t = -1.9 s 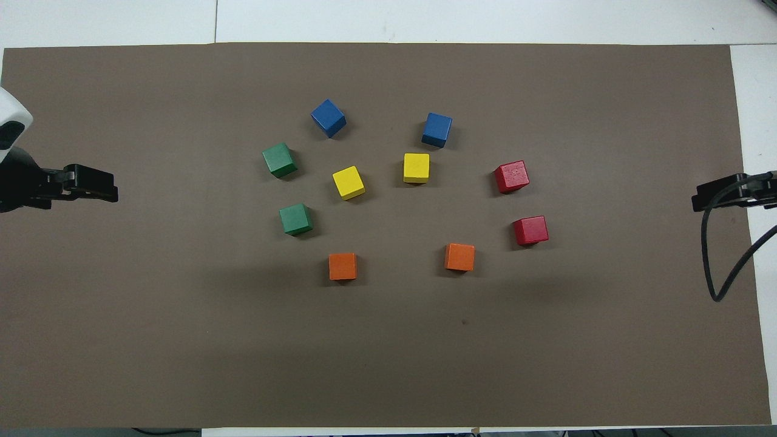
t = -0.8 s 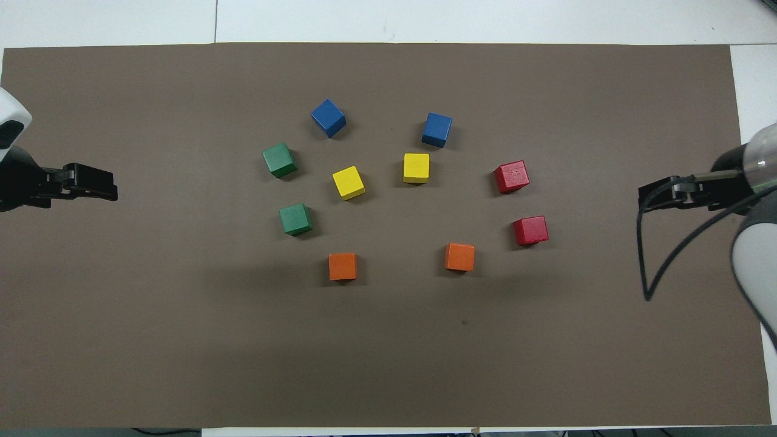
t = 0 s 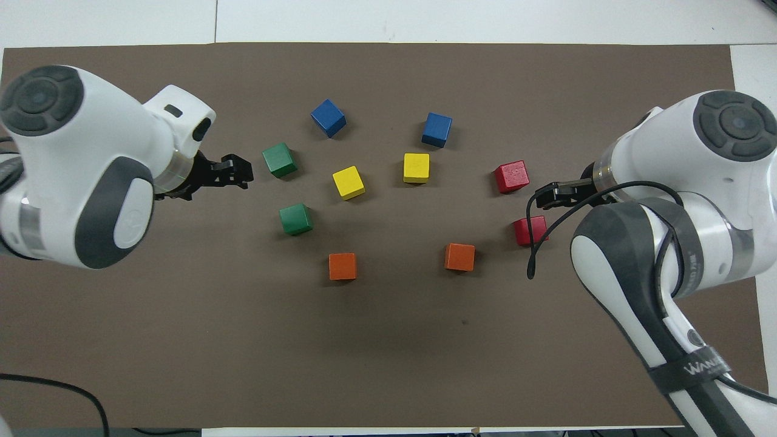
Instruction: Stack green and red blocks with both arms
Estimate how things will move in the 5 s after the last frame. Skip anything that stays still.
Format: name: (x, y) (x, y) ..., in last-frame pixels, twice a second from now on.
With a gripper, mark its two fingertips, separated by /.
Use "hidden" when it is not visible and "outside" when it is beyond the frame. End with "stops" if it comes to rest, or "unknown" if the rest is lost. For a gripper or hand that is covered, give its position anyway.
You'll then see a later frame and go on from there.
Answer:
green block: (295, 220) (295, 220) (295, 220) (295, 220) (295, 221) (290, 219) (198, 193) (153, 180) (153, 182) stops
red block: (531, 231) (531, 231) (531, 231) (531, 231) (531, 231) (531, 231) (553, 208) (600, 191) (631, 191) (642, 197) (641, 200)
robot's left gripper: (239, 181)/(188, 192) (289, 198)/(244, 209) (308, 210)/(266, 222) (310, 210)/(269, 224) (314, 211)/(274, 224) (293, 208)/(269, 216) (190, 183)/(164, 187) (164, 179)/(138, 181) (166, 182)/(141, 183) (169, 184)/(144, 185) (174, 180)/(132, 182)
robot's right gripper: (599, 199)/(547, 203) (568, 205)/(521, 211) (565, 216)/(520, 221) (563, 221)/(519, 225) (553, 219)/(511, 223) (547, 222)/(511, 225) (551, 210)/(527, 212) (631, 180)/(606, 183) (658, 184)/(633, 187) (651, 191)/(627, 193) (652, 194)/(628, 197)

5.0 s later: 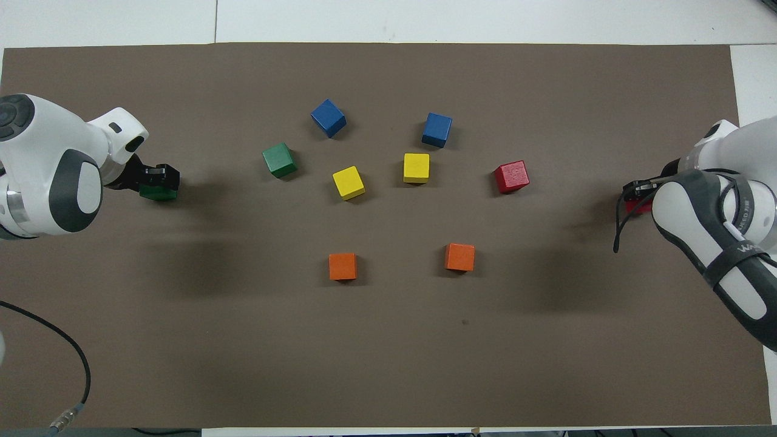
green block: (279, 160) (279, 160) (279, 160) (279, 160) (279, 160) (279, 160) (277, 160) (245, 156) (152, 161) (138, 169) (133, 172)
red block: (511, 176) (511, 176) (511, 176) (511, 176) (511, 176) (511, 176) (511, 176) hidden hidden (624, 158) (666, 177)
robot's left gripper: (174, 180)/(132, 182) (191, 150)/(147, 159) (271, 135)/(229, 153) (288, 138)/(246, 153) (291, 146)/(252, 161) (296, 146)/(258, 164) (296, 153)/(268, 167) (263, 151)/(239, 161) (163, 161)/(134, 162) (151, 172)/(124, 172) (148, 173)/(122, 173)
robot's right gripper: (652, 194)/(628, 197) (651, 196)/(627, 199) (664, 184)/(623, 190) (626, 153)/(580, 159) (550, 156)/(504, 163) (543, 158)/(499, 162) (533, 164)/(491, 169) (530, 174)/(489, 179) (524, 176)/(500, 178) (609, 156)/(581, 159) (683, 180)/(655, 185)

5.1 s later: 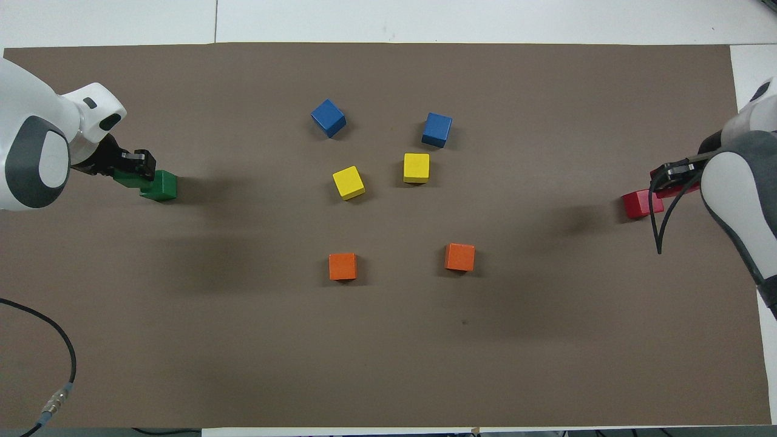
red block: (675, 181) (672, 190) (659, 193) (656, 193) (654, 193) (654, 195) stops
robot's left gripper: (146, 174)/(120, 174) (150, 175)/(125, 176) (154, 178)/(128, 179) (155, 179)/(129, 180) (159, 178)/(115, 180) (133, 174)/(83, 176) (99, 189)/(41, 190) (99, 193)/(39, 193) (109, 201)/(48, 199) (108, 204)/(46, 201) (107, 196)/(44, 194)
robot's right gripper: (690, 183)/(661, 188) (680, 194)/(653, 199) (670, 195)/(645, 199) (665, 191)/(639, 197) (663, 194)/(638, 199) (664, 195)/(639, 200) (666, 197)/(641, 201) (666, 197)/(641, 202) (666, 198)/(641, 203) (674, 199)/(632, 208) (685, 183)/(640, 193)

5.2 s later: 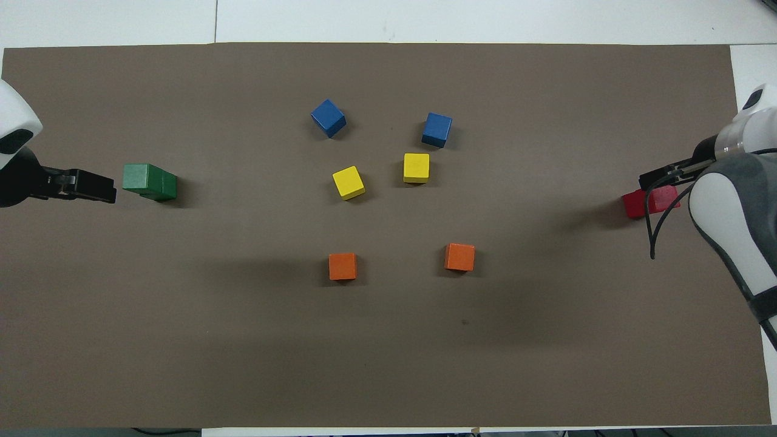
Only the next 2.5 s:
robot's right gripper: (693, 171)/(645, 183) (700, 171)/(644, 179) (720, 190)/(656, 201) (714, 192)/(650, 203) (719, 200)/(655, 208) (741, 211)/(676, 215)

